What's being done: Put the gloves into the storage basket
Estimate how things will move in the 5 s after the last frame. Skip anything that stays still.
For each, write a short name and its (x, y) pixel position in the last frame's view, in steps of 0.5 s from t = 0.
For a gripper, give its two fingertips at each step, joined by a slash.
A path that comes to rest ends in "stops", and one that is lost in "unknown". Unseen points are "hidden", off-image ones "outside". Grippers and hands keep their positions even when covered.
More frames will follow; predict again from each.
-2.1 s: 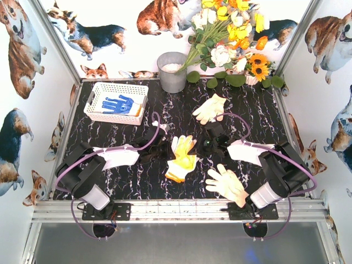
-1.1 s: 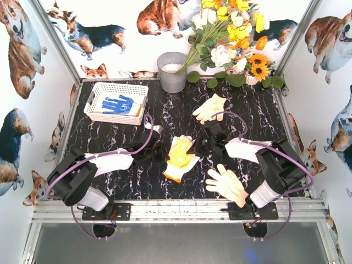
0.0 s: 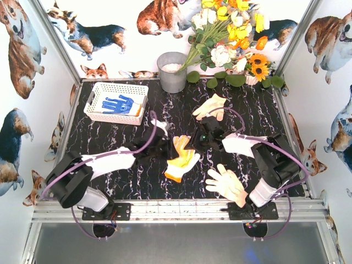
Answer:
robot's left gripper: (176, 156)/(179, 156) (182, 168)/(184, 168) (182, 168)/(184, 168) (181, 166)/(185, 166) (162, 157)/(172, 156) (164, 166)/(172, 164) (169, 167)/(171, 166) (173, 168)/(176, 168) (164, 157)/(176, 159) (175, 159)/(186, 163) (184, 159)/(193, 163)
robot's right gripper: (185, 148)/(188, 149) (184, 143)/(187, 145) (184, 130)/(187, 133) (196, 122)/(199, 126) (200, 140)/(205, 144) (193, 167)/(200, 171) (188, 167)/(194, 171) (188, 164)/(190, 166) (189, 161)/(189, 162) (187, 157)/(188, 158) (186, 156)/(186, 156)

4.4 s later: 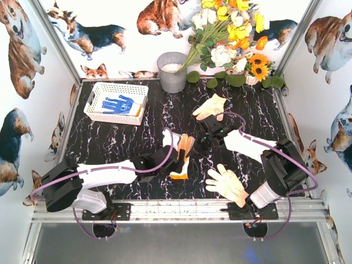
robot's left gripper: (173, 158)/(184, 162) (180, 160)/(190, 164) (184, 160)/(186, 161) (183, 160)/(183, 160) (184, 160)/(184, 160) (185, 160)/(185, 160) (171, 155)/(184, 159) (162, 156)/(174, 153) (169, 159)/(178, 151) (172, 161)/(181, 151) (177, 154)/(183, 143)
robot's right gripper: (187, 156)/(188, 157) (186, 156)/(187, 157) (185, 155)/(186, 156) (186, 153)/(192, 159) (180, 153)/(187, 160) (177, 158)/(182, 163) (177, 160)/(177, 161) (174, 156)/(175, 157) (175, 156)/(175, 157) (174, 155)/(174, 155) (174, 153)/(174, 154)

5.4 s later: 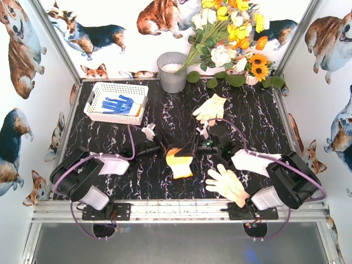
yellow dotted glove: (179, 160) (179, 159) (179, 158) (179, 156) (179, 153) (175, 148) (170, 141) (160, 126) (155, 110) (153, 101) (144, 92)
yellow dotted glove: (179, 160) (179, 159) (179, 158) (179, 156) (179, 153) (175, 149) (170, 143) (161, 127) (155, 111) (153, 102) (145, 93)
robot's left gripper: (181, 155)/(185, 143) (180, 162)/(185, 149) (184, 153)/(187, 140) (182, 145)/(182, 136) (180, 142)/(181, 140) (177, 136)/(177, 136) (171, 130)/(171, 130) (162, 117)/(162, 117) (157, 99)/(157, 99) (156, 91)/(156, 90) (145, 82)/(145, 82)
robot's right gripper: (175, 156)/(175, 156) (175, 155)/(175, 155) (175, 156)/(175, 156) (175, 155)/(175, 155) (175, 154)/(175, 155) (172, 150)/(175, 153) (171, 147)/(173, 150) (173, 148)/(178, 152) (183, 144)/(191, 148) (187, 144)/(195, 148) (186, 144)/(194, 149)

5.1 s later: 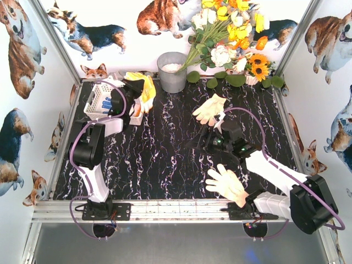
yellow dotted glove: (142, 90) (137, 95) (132, 96) (129, 100) (126, 101) (122, 104) stops
yellow dotted glove: (143, 91) (137, 96) (132, 97) (129, 101) (126, 101) (122, 104) stops
robot's left gripper: (143, 80)/(143, 80) (133, 84)/(133, 84) (125, 87)/(125, 87) (122, 92)/(122, 92) (119, 93)/(119, 93) (117, 94)/(117, 94) (114, 98)/(119, 95) (103, 95)/(114, 87) (99, 87)/(109, 82) (112, 102)/(124, 97) (111, 115)/(126, 112)
robot's right gripper: (186, 145)/(194, 149) (186, 145)/(194, 149) (186, 146)/(194, 150) (187, 145)/(195, 150) (188, 145)/(196, 149) (188, 145)/(196, 150) (188, 145)/(196, 149) (189, 145)/(197, 149) (198, 140)/(207, 143) (219, 142)/(230, 148) (221, 165)/(231, 171)

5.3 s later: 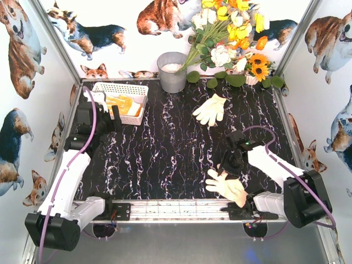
cream knit glove: (227, 185) (210, 174) (194, 164) (195, 165) (193, 166) (188, 167) (188, 167) (184, 165) stops
robot's left gripper: (105, 122)/(120, 121) (104, 126)/(120, 125) (143, 136)/(155, 137) (180, 157)/(186, 157) (186, 160)/(190, 159) (179, 152)/(185, 152) (189, 166)/(193, 166) (178, 162)/(186, 162) (122, 122)/(138, 118) (94, 132)/(111, 126) (92, 131)/(109, 124)
robot's right gripper: (219, 175)/(224, 178) (203, 173)/(207, 176) (187, 153)/(193, 157) (206, 161)/(211, 163) (203, 175)/(206, 176) (195, 173)/(201, 176) (198, 177)/(203, 179) (194, 175)/(200, 177) (213, 136)/(223, 140) (214, 119)/(224, 122) (211, 118)/(220, 120)

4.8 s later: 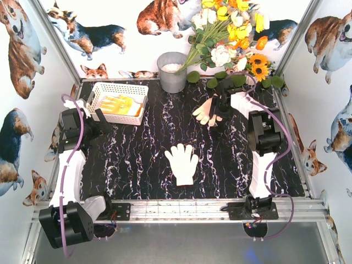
cream knit glove: (211, 110) (207, 109) (204, 122) (201, 136) (200, 143) (195, 142) (194, 142) (195, 146) (186, 148) (175, 153) (172, 158)
robot's left gripper: (92, 131)/(109, 124) (92, 131)/(109, 124) (94, 132)/(110, 125) (120, 131)/(138, 131) (171, 142)/(186, 153) (179, 136)/(193, 148) (174, 131)/(189, 145) (189, 142)/(189, 142) (182, 143)/(182, 143) (174, 149)/(174, 149) (173, 155)/(173, 155)
robot's right gripper: (211, 118)/(221, 121) (212, 120)/(215, 120) (206, 137)/(206, 137) (206, 141)/(206, 141) (201, 135)/(201, 135) (197, 134)/(197, 134) (197, 133)/(197, 133) (197, 135)/(197, 135) (192, 141)/(204, 135) (184, 153)/(193, 139) (174, 155)/(179, 141)

